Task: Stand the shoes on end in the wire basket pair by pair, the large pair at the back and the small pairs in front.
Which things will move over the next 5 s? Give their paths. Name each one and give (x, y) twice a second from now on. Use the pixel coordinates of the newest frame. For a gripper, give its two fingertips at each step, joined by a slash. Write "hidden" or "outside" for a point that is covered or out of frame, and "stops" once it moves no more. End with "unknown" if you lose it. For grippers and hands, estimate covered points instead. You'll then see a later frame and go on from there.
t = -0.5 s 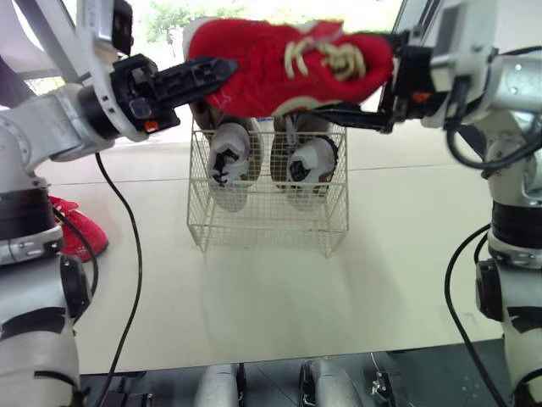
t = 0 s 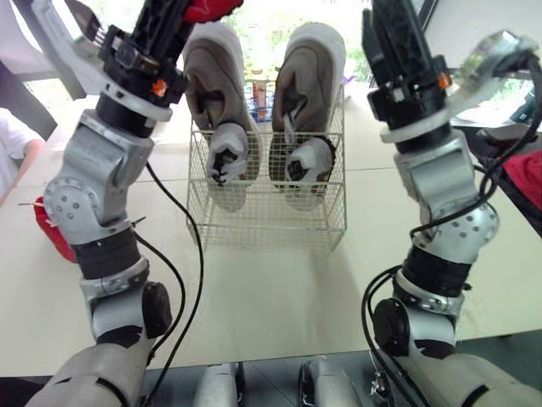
small red shoe with cream laces: (212, 2) (261, 25) (311, 48) (360, 71) (328, 173) (316, 200) (318, 201) stops
small red shoe with cream laces: (70, 229) (70, 229) (70, 229) (70, 229) (70, 229) (70, 229) (70, 229) (70, 229) (70, 229) (63, 226) (75, 119)
left gripper: (183, 0)/(202, 0) (202, 49)/(222, 52) (221, 98)/(243, 105) (240, 147)/(264, 157) (226, 187)/(254, 196) (222, 202)/(249, 211) outside outside outside (54, 205)/(60, 209) (44, 97)/(54, 102)
right gripper: (366, 8)/(381, 0) (370, 16)/(381, 14) (375, 23)/(380, 28) (379, 31)/(379, 42) (346, 141)/(341, 167) (331, 164)/(322, 199) (331, 155)/(329, 201) (333, 144)/(346, 200) (324, 154)/(344, 212) (339, 149)/(350, 206) (351, 136)/(359, 181)

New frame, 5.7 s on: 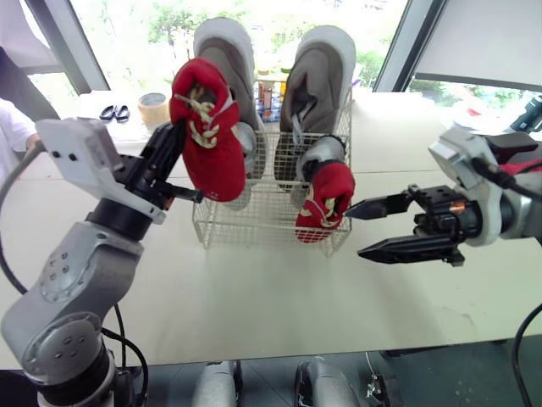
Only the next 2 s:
small red shoe with cream laces: (208, 131) (216, 142) (224, 153) (232, 165) (236, 187)
left gripper: (176, 121)/(186, 125) (187, 132)/(196, 136) (198, 143)/(207, 147) (208, 153)/(217, 158) (204, 183)/(225, 192)
right gripper: (344, 213)/(357, 254) (343, 222)/(345, 260) (342, 232)/(334, 266) (340, 242)/(323, 272) (337, 238)/(320, 268)

